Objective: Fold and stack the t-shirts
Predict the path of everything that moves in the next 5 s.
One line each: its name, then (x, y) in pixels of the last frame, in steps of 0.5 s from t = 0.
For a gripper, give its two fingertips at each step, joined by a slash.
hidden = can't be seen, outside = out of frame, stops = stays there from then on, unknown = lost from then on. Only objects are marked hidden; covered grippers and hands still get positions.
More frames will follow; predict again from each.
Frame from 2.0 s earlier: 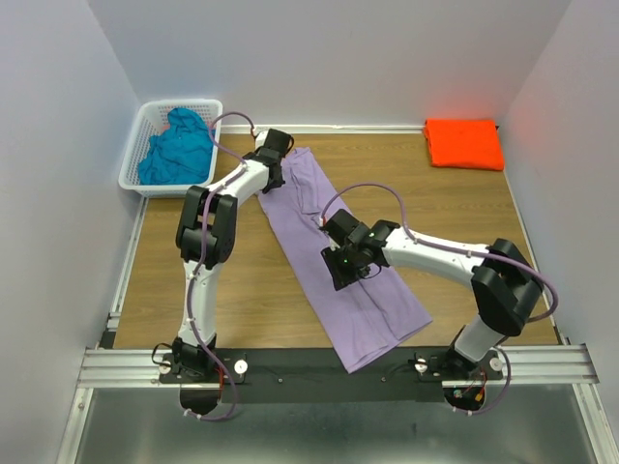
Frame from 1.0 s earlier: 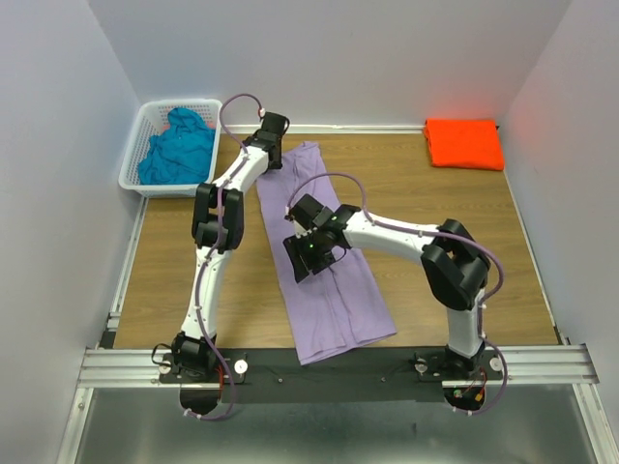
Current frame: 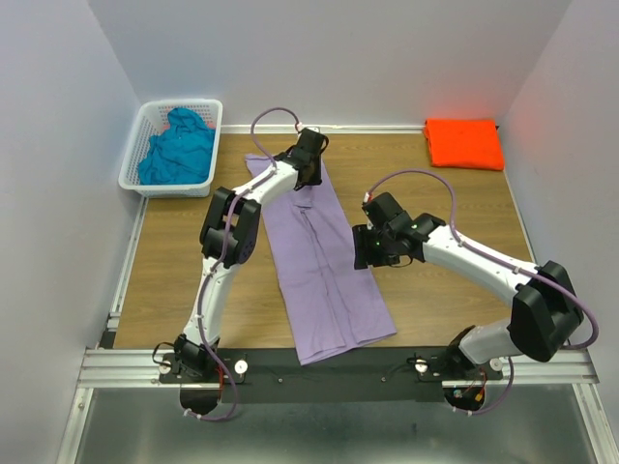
robot's left gripper: (305, 180)/(313, 180) (319, 174)/(328, 174) (312, 155)/(333, 155) (284, 195)/(308, 193) (269, 282)/(291, 278) (270, 281)/(291, 277) (271, 281)/(291, 277) (271, 283)/(292, 280) (277, 300)/(297, 298) (282, 328)/(301, 327) (282, 340)/(301, 340)
robot's right gripper: (356, 266)/(374, 263) (361, 264)/(379, 262) (369, 285)/(387, 285) (362, 295)/(376, 293) (346, 294)/(353, 292) (344, 297)/(348, 296) (345, 296)/(345, 296) (342, 302)/(342, 302) (345, 304)/(360, 300) (385, 323)/(401, 322) (383, 335)/(396, 334)

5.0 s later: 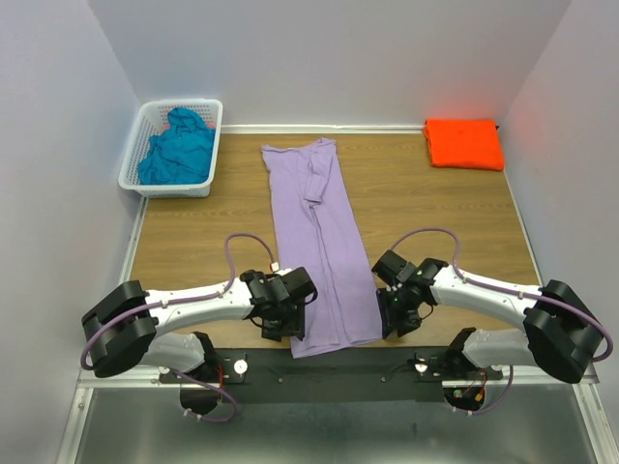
purple t-shirt: (322, 249) (322, 249) (322, 249) (322, 249) (322, 250) (319, 237) (315, 216) (314, 210) stops
robot's left gripper: (282, 339)/(301, 339) (283, 342)/(303, 342) (286, 343)/(303, 342) (290, 349)/(301, 348) (301, 353)/(301, 353) (309, 323)/(309, 323) (293, 250)/(293, 250) (284, 228)/(284, 228) (280, 220)/(280, 220) (281, 216)/(281, 216) (273, 206)/(290, 205)
robot's right gripper: (384, 335)/(397, 334) (382, 332)/(394, 331) (387, 332)/(387, 332) (387, 332)/(387, 332) (386, 333)/(386, 333) (375, 301)/(375, 301) (363, 233)/(363, 233) (352, 209)/(352, 209) (352, 199)/(352, 199) (351, 200)/(351, 200) (348, 199)/(355, 197)

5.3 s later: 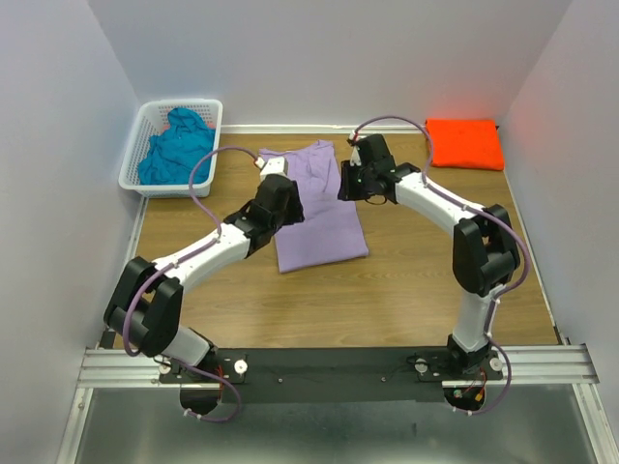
purple t-shirt: (312, 207) (312, 207) (312, 207) (311, 208) (313, 213) (314, 216) (314, 216) (314, 216) (314, 216) (314, 216) (323, 232)
robot's left gripper: (286, 209)/(300, 207) (290, 251)/(298, 250) (290, 270)/(294, 268) (288, 273)/(292, 271) (281, 279)/(286, 277) (272, 281)/(291, 275) (275, 281)/(289, 279) (280, 280)/(286, 279) (285, 279)/(285, 279) stops
robot's right gripper: (339, 197)/(345, 196) (335, 223)/(339, 223) (335, 257)/(338, 258) (355, 248)/(357, 249) (365, 264)/(368, 266) (364, 258)/(382, 260) (362, 262)/(382, 262) (360, 262)/(379, 262) (359, 264)/(373, 264) (356, 270)/(366, 270) (359, 273)/(359, 273)

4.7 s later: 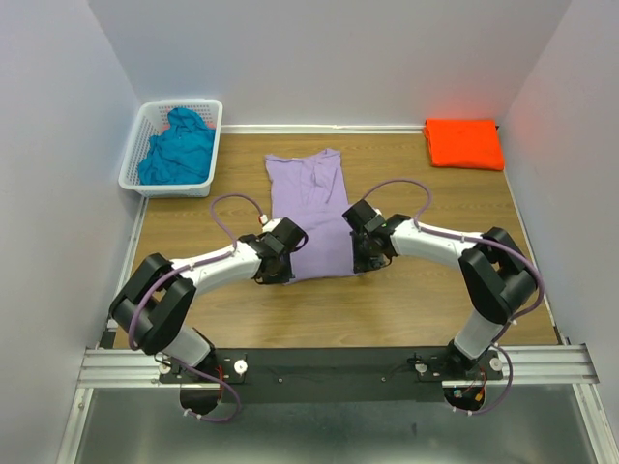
purple t-shirt: (314, 216) (328, 244) (333, 251) (332, 244) (332, 238) (331, 233) (331, 228) (330, 226) stops
robot's left gripper: (284, 281)/(284, 281) (286, 294)/(286, 294) (293, 310)/(293, 310) (289, 275)/(289, 275) (288, 248)/(288, 248) (285, 220)/(285, 220) (287, 200)/(287, 200) (285, 199)/(285, 199) (265, 184)/(282, 183) (296, 195)/(305, 195) (292, 190)/(300, 189)
robot's right gripper: (357, 271)/(362, 271) (371, 292)/(371, 292) (391, 303)/(391, 303) (385, 266)/(385, 266) (384, 246)/(384, 246) (376, 217)/(376, 217) (373, 201)/(373, 201) (367, 200)/(367, 200) (370, 180)/(381, 181) (344, 191)/(351, 192) (352, 187)/(358, 190)

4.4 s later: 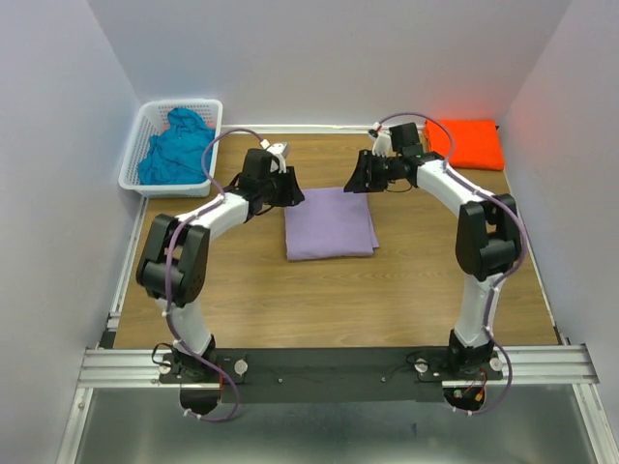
robot's left gripper: (294, 196)/(303, 196) (293, 191)/(301, 190) (293, 185)/(303, 185) (293, 257)/(300, 256) (279, 238)/(292, 236) (261, 233)/(277, 231) (254, 233)/(270, 232) (253, 233)/(269, 232) (297, 217)/(314, 223) (371, 231)/(381, 241) (374, 242)/(381, 251)
robot's right gripper: (345, 190)/(353, 191) (352, 187)/(358, 190) (352, 193)/(357, 195) (356, 247)/(360, 250) (351, 227)/(356, 229) (313, 244)/(318, 249) (297, 224)/(301, 227) (286, 243)/(291, 246) (379, 189)/(393, 197) (421, 219)/(445, 234) (424, 235)/(448, 250)

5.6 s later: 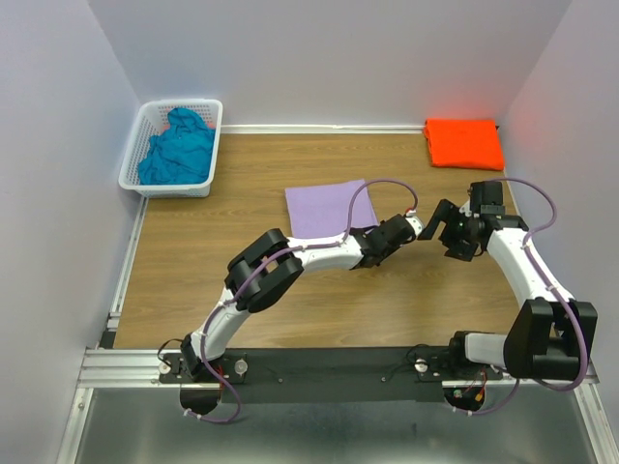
purple t-shirt: (332, 218) (330, 218) (328, 218) (328, 218) (328, 218) (328, 218) (356, 186) (385, 158) (408, 143) (424, 134) (442, 132)
robot's left gripper: (371, 244)/(374, 249) (368, 247)/(368, 247) (365, 242)/(365, 242) (366, 241)/(366, 241) (367, 241)/(367, 241) (364, 231)/(368, 235) (294, 192)/(305, 196) (248, 206)/(261, 207) (248, 214)/(261, 215) (250, 216)/(262, 217) (254, 218)/(265, 219)
robot's right gripper: (420, 238)/(445, 253) (408, 238)/(428, 254) (395, 227)/(409, 245) (367, 219)/(380, 234) (348, 222)/(354, 228) (354, 226)/(354, 226) (377, 192)/(377, 192) (409, 155)/(409, 155) (431, 142)/(431, 142) (446, 128)/(446, 128) (466, 127)/(466, 127)

